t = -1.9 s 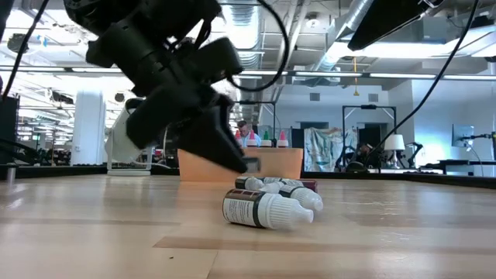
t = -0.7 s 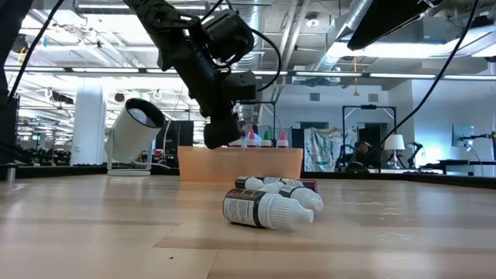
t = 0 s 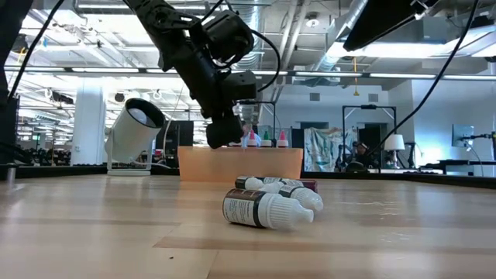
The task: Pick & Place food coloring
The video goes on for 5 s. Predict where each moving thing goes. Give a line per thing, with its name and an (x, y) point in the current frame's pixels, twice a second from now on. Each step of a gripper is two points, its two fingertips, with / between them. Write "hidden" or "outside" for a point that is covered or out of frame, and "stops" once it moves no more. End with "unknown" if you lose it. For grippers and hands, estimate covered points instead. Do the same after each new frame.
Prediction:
red food coloring bottle: (290, 188) (290, 188) (290, 188) (290, 188) (290, 188) (290, 188) (290, 188) (292, 188) (294, 188) (296, 188) (300, 189)
pink-labeled food coloring bottle: (277, 186) (277, 186) (277, 186) (277, 186) (277, 186) (277, 186) (277, 186) (264, 186) (246, 187) (238, 187) (237, 187)
robot's left gripper: (236, 130)/(239, 141) (220, 99)/(217, 113) (204, 110)/(192, 125) (51, 144)/outside (86, 198)/(53, 217) (112, 88)/(100, 97) (95, 57)/(91, 54) stops
robot's right gripper: (346, 50)/(350, 50) (323, 55)/(329, 55) (303, 86)/(308, 84) (284, 75)/(290, 76) (277, 77)/(281, 80) (269, 105)/(272, 104) (283, 121)/(284, 120) (295, 183)/(295, 178) (300, 186)/(299, 181) (303, 188)/(302, 185) (307, 189)/(306, 187)

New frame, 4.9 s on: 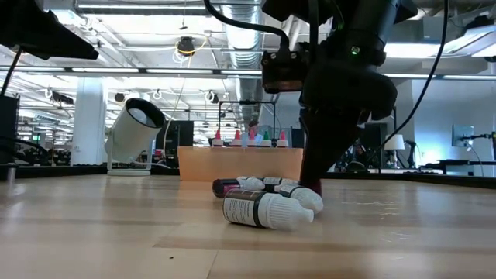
red food coloring bottle: (298, 189) (305, 190) (306, 190) (309, 191) (313, 191) (313, 191) (308, 190) (260, 153) (230, 130) (244, 138) hidden
robot's right gripper: (306, 189)/(305, 187) (313, 191)/(313, 190) (314, 191)/(312, 190) (316, 193)/(316, 192) (319, 198)/(319, 196) (317, 195)/(316, 194) (312, 193)/(311, 192) (277, 174)/(276, 174) (197, 105)/(200, 106) (229, 122)/(234, 123) (249, 138)/(254, 139)

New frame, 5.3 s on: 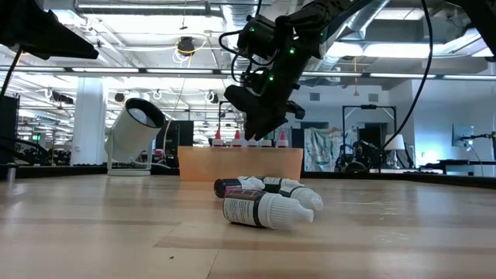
pink-labeled food coloring bottle: (239, 187) (239, 187) (239, 187) (239, 187) (239, 187) (239, 187) (239, 187) (239, 187) (242, 183) (258, 164) (267, 141)
robot's left gripper: (97, 55)/(92, 50) (100, 54)/(96, 49) (135, 92)/(134, 93) (206, 119)/(202, 116) (247, 151)/(247, 150) (251, 169)/(253, 172) (234, 186)/(236, 191) (233, 187)/(234, 192) (233, 188)/(234, 192) (239, 185)/(240, 187) (271, 136)/(272, 140)
robot's right gripper: (247, 138)/(255, 139) (241, 122)/(250, 122) (295, 82)/(299, 81) (338, 76)/(343, 73) (355, 55)/(360, 53) stops

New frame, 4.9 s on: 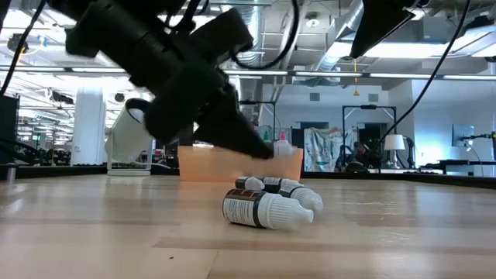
pink-labeled food coloring bottle: (270, 149) (254, 109) hidden hidden hidden hidden hidden hidden hidden hidden hidden
robot's left gripper: (267, 152)/(268, 155) (256, 104)/(257, 111) (237, 126)/(237, 132) (233, 133)/(234, 140) (229, 132)/(229, 140) (166, 123)/(159, 127) (47, 166)/(31, 171) (28, 185)/outside outside (215, 40)/(205, 37) (159, 74)/(152, 71)
robot's right gripper: (353, 56)/(358, 54) (353, 56)/(358, 54) (352, 56)/(357, 54) (350, 55)/(355, 53) (346, 56)/(352, 54) (329, 54)/(334, 53) (320, 51)/(326, 51) (311, 57)/(318, 57) (310, 56)/(317, 56) (324, 54)/(329, 54) (306, 60)/(311, 59)

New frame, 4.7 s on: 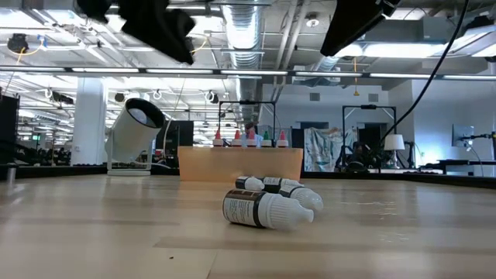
robot's left gripper: (193, 62)/(185, 61) (140, 87)/(132, 83) (131, 120)/(127, 117) (142, 109)/(137, 104) (141, 110)/(136, 105) (140, 108)/(133, 102) (143, 106)/(137, 100) (143, 105)/(137, 100) (143, 106)/(137, 100) (145, 102)/(139, 96) (145, 102)/(139, 96)
robot's right gripper: (324, 54)/(329, 54) (292, 100)/(294, 96) (278, 86)/(283, 83) (281, 116)/(283, 114) (276, 158)/(277, 152) (291, 97)/(293, 103) (285, 118)/(285, 124) (275, 146)/(278, 149) (283, 160)/(285, 161) (277, 178)/(280, 177) (277, 179)/(280, 178)

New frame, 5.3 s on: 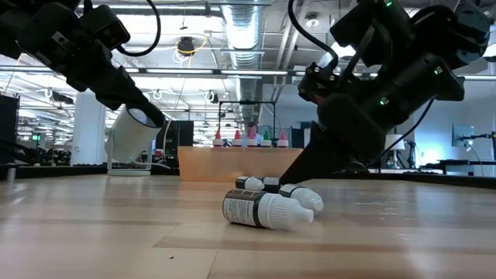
black food coloring bottle: (282, 185) (284, 185) (285, 185) (280, 151) (275, 116) (265, 118) (246, 142) (246, 143) hidden hidden hidden
robot's left gripper: (146, 100)/(140, 94) (146, 101)/(140, 95) (146, 101)/(140, 95) (143, 105)/(137, 100) (145, 103)/(138, 98) (147, 100)/(140, 94) (147, 99)/(141, 93) (149, 100)/(144, 95) (150, 100)/(145, 95) (161, 82)/(153, 75) (194, 121)/(187, 115)
robot's right gripper: (281, 184)/(284, 182) (286, 188)/(288, 187) (288, 190)/(289, 189) (283, 173)/(284, 172) (277, 108)/(279, 107) (269, 117)/(272, 117) (258, 140)/(261, 140) (257, 140)/(266, 141) (249, 129)/(257, 126) (288, 114)/(289, 111) (298, 104)/(297, 103)

